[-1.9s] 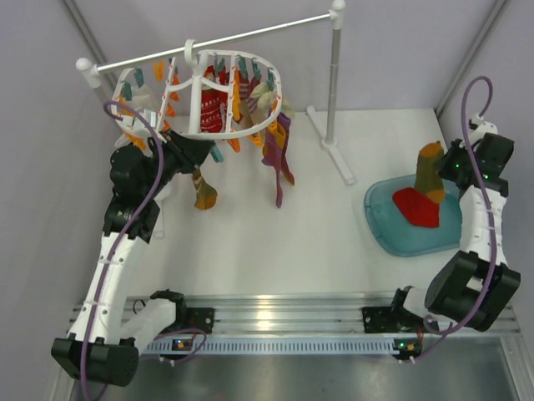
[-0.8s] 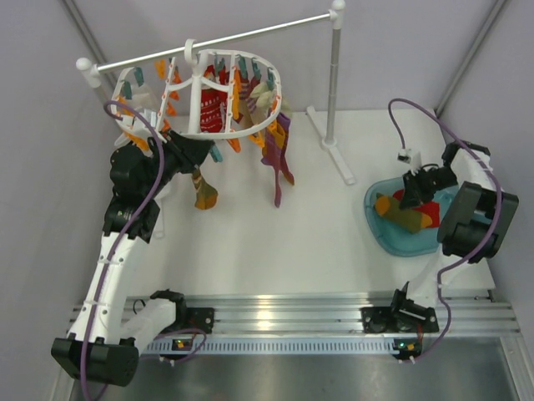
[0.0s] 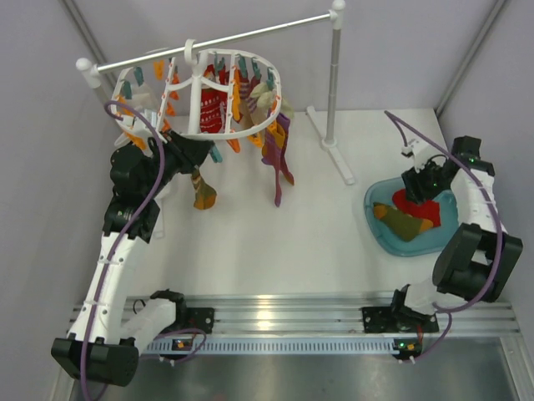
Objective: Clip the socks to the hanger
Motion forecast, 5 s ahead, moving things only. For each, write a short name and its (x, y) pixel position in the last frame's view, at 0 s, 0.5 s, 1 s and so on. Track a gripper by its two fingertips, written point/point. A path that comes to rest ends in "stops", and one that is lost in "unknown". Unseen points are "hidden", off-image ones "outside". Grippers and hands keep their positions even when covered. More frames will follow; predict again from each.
olive and orange striped sock: (401, 222) (402, 226) (403, 226) (402, 225) (413, 202) (409, 209) (404, 224) (404, 227) (403, 228) (402, 226) (408, 198)
robot's right gripper: (405, 198)/(416, 189) (386, 224)/(391, 216) (384, 218)/(389, 210) (389, 220)/(389, 220) (414, 194)/(415, 193) (419, 194)/(420, 193) (390, 228)/(394, 225) (396, 201)/(404, 192) (386, 218)/(392, 210) (385, 215)/(386, 213) (408, 181)/(409, 181)

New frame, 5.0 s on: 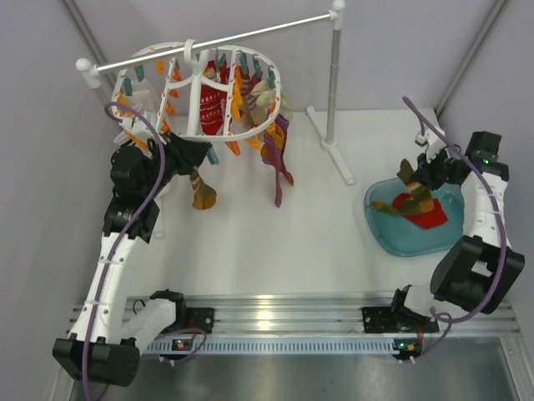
olive and orange striped sock: (409, 195) (362, 167) (262, 197) (246, 185) (244, 181) (241, 182) (243, 185) (242, 188) (240, 189) (238, 186) (238, 184)
robot's right gripper: (411, 176)/(411, 176) (359, 138)/(359, 137) (264, 170)/(265, 169) (240, 168)/(240, 168) (236, 165)/(236, 165) (231, 161)/(231, 161) (236, 166)/(236, 165) (236, 171)/(236, 171) (233, 172)/(233, 172) (231, 167)/(231, 167) (230, 166)/(230, 165)

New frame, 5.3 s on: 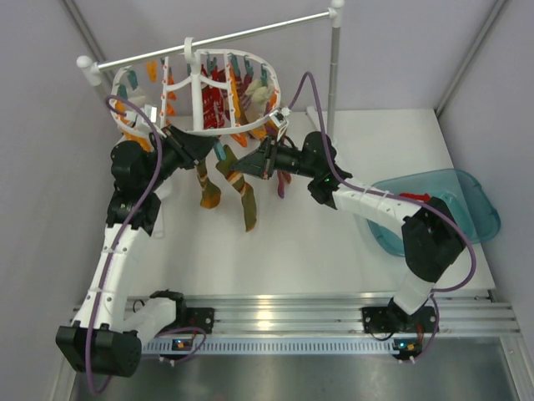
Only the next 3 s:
robot's left gripper: (215, 138)/(217, 138) (215, 138)/(217, 137) (216, 139)/(218, 138) (203, 146)/(219, 142) (188, 166)/(210, 165) (184, 186)/(211, 190) (185, 192)/(212, 197)
robot's right gripper: (230, 166)/(231, 166) (231, 165)/(231, 165) (227, 161)/(227, 161) (228, 161)/(228, 161) (245, 166)/(253, 162) (311, 174)/(329, 158) (354, 205)/(381, 188)

